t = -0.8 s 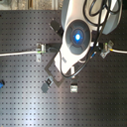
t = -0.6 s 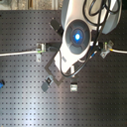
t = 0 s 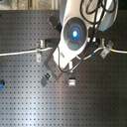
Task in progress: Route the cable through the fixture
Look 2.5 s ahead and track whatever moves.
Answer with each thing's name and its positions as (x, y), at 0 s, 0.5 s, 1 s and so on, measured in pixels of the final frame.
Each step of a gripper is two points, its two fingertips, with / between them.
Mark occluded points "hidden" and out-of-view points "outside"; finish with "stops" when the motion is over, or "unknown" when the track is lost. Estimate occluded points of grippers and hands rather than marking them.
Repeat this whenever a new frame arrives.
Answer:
white cable: (66, 49) (66, 48) (65, 47) (64, 46) (64, 45) (64, 45)
robot's right gripper: (71, 48)/(71, 47) (71, 45)/(71, 44) (68, 44)/(69, 43) (67, 44)/(67, 43) (68, 43)/(69, 42) (66, 42)/(67, 41)

